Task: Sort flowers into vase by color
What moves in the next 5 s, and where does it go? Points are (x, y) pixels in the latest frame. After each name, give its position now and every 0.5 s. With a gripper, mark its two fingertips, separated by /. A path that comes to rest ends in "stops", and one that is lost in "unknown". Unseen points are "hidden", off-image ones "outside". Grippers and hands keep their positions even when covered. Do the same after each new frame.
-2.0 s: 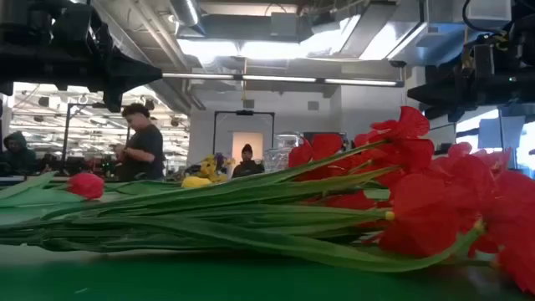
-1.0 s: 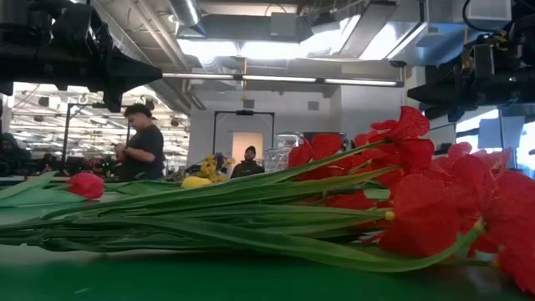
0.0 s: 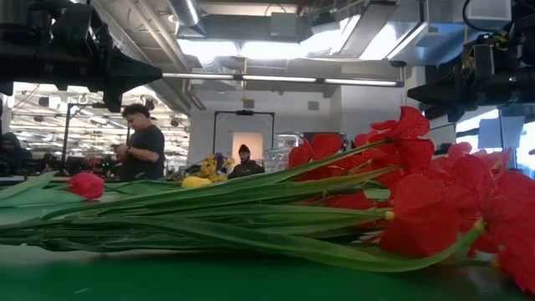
robot's right gripper: (407, 96)/(407, 97) (407, 96)/(407, 97) (407, 96)/(407, 97) (407, 96)/(407, 97) (407, 99)/(407, 99) (408, 82)/(408, 82) (392, 102)/(393, 103) (377, 162)/(386, 162) (368, 172)/(380, 175) (368, 172)/(379, 174) (372, 194)/(383, 194)

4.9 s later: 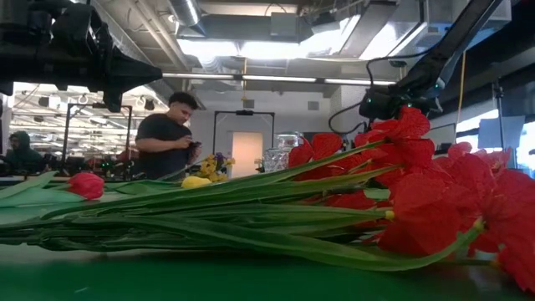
yellow daffodil bunch: hidden hidden hidden (321, 40) (317, 15) (303, 34) (289, 60) (283, 69) (279, 73) (272, 89) (265, 104)
robot's right gripper: (372, 191)/(383, 192) (373, 192)/(377, 192) (360, 159)/(361, 159) (330, 64)/(330, 65) (311, 28)/(311, 29) (299, 62)/(300, 64) (286, 89)/(287, 90) (284, 99)/(286, 101) (283, 100)/(285, 101) (280, 105)/(287, 111) (298, 103)/(307, 110)

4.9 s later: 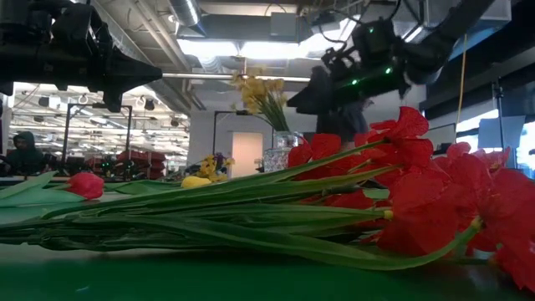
pale yellow tulip: hidden hidden hidden hidden hidden hidden hidden (294, 42) (285, 73) (276, 104) (276, 104)
robot's right gripper: (290, 104)/(299, 111) (339, 117)/(344, 132) (397, 167)/(399, 167) (412, 203)/(414, 200) (403, 196)/(404, 196) (348, 96)/(348, 96) (310, 31)/(310, 31) (295, 65)/(295, 65) (288, 89)/(290, 91) (290, 94)/(298, 102) (318, 57)/(320, 70)

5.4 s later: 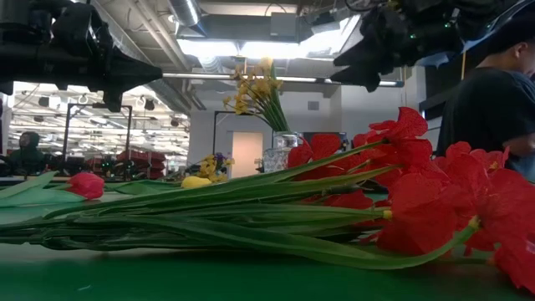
yellow daffodil bunch: (196, 173) (196, 173) (196, 173) (193, 172) (190, 157) (184, 84) (224, 48) (264, 11) (284, 4) (284, 10) (285, 10)
robot's left gripper: (162, 73)/(162, 73) (169, 106)/(172, 104) (155, 172)/(168, 170) (153, 194)/(163, 196) (157, 182)/(158, 182) (172, 96)/(172, 96) outside outside outside (293, 1)/(294, 1) (291, 6)/(291, 5)
robot's right gripper: (334, 62)/(332, 78) (338, 43)/(335, 58) (344, 24)/(339, 41) (346, 31)/(341, 47) (347, 34)/(342, 50) (345, 31)/(340, 46) outside/(330, 2) outside/(307, 15) (292, 2)/(291, 22) (291, 16)/(289, 36) (291, 13)/(289, 33)

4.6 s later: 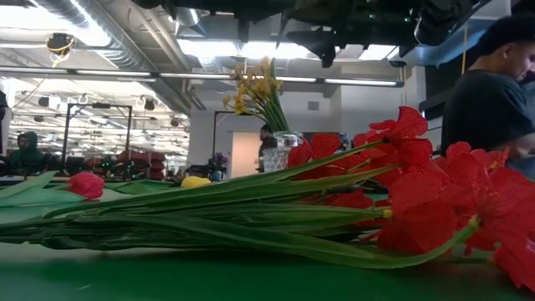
yellow daffodil bunch: (284, 12) (285, 10) (285, 8) (289, 8) (298, 3) (309, 17) (321, 35) (318, 56) (316, 78) (316, 90) (320, 90)
robot's left gripper: (293, 4)/(293, 3) (291, 2)/(292, 1) outside outside outside outside (216, 49)/(219, 39) (200, 96)/(204, 88) (199, 99)/(203, 91) (187, 116)/(192, 110) (143, 155)/(147, 150)
robot's right gripper: (291, 15)/(289, 35) (291, 10)/(289, 30) (291, 9)/(290, 28) (291, 17)/(290, 19) (298, 16)/(298, 17) (305, 40)/(305, 41) (315, 68)/(315, 69) (305, 90)/(305, 90) (302, 109)/(304, 110) (302, 106)/(309, 111) (332, 97)/(335, 106)

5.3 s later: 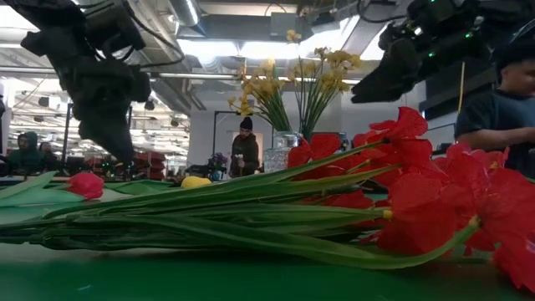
yellow tulip: (152, 186) (152, 186) (160, 168) (214, 54) hidden hidden hidden (271, 12) (278, 30) (286, 52) (293, 70)
robot's left gripper: (128, 161)/(131, 155) (90, 199)/(93, 199) (126, 168)/(126, 168) (196, 62)/(196, 62) outside outside outside (273, 22)/(273, 22) (293, 47)/(293, 47) (293, 70)/(293, 69) (296, 83)/(296, 83)
robot's right gripper: (352, 90)/(352, 100) (356, 78)/(356, 89) (357, 79)/(358, 90) (370, 46)/(367, 61) outside/(365, 15) outside outside/(357, 7) outside/(356, 15) stops

